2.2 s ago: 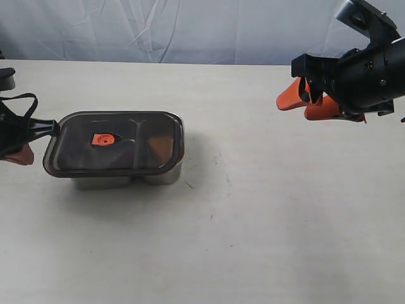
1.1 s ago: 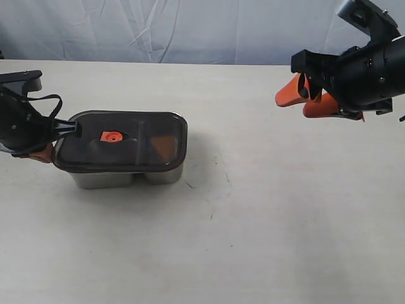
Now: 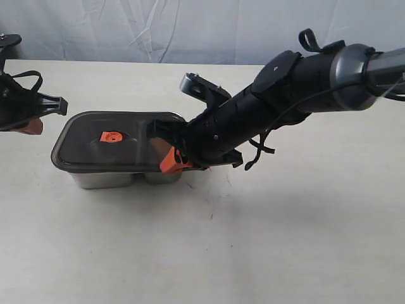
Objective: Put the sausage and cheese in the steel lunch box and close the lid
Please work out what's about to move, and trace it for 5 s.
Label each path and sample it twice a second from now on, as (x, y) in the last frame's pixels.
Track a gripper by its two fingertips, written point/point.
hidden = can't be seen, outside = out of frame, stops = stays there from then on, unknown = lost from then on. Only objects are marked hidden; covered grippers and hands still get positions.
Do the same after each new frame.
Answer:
robot's left gripper: (39, 130)/(40, 130) (40, 129)/(40, 129) (40, 129)/(40, 129) (45, 140)/(45, 140) (54, 150)/(55, 150) (62, 151)/(62, 151) (50, 99)/(50, 99) (95, 99)/(95, 99) (101, 108)/(101, 108) (103, 121)/(103, 121) (106, 132)/(106, 132)
robot's right gripper: (162, 170)/(162, 170) (162, 172)/(162, 172) (163, 163)/(163, 163) (174, 140)/(174, 140) (182, 136)/(182, 136) (182, 135)/(182, 135) (182, 123)/(183, 123) (184, 119)/(184, 119) (182, 130)/(182, 130) (173, 138)/(173, 138) (173, 142)/(173, 142)

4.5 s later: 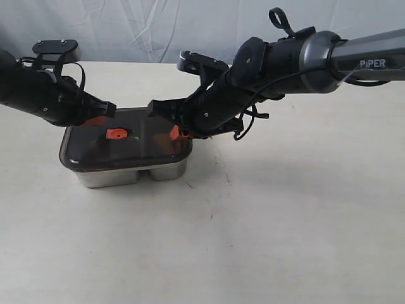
robot's left gripper: (103, 121)/(103, 121) (106, 132)/(106, 132) (108, 133)/(108, 133) (75, 38)/(75, 38) (4, 52)/(4, 52) (5, 61)/(6, 61) stops
robot's right gripper: (173, 138)/(173, 138) (173, 142)/(173, 142) (173, 143)/(173, 143) (226, 77)/(227, 77) (316, 113)/(317, 113) (351, 125)/(351, 125) outside outside outside outside outside

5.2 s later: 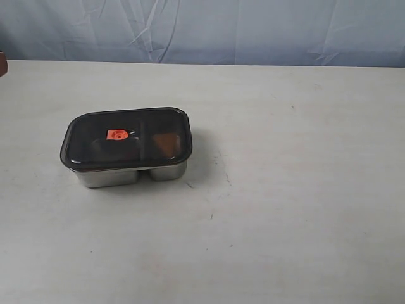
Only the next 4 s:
robot's left gripper: (3, 59)/(3, 59) outside outside outside outside stops

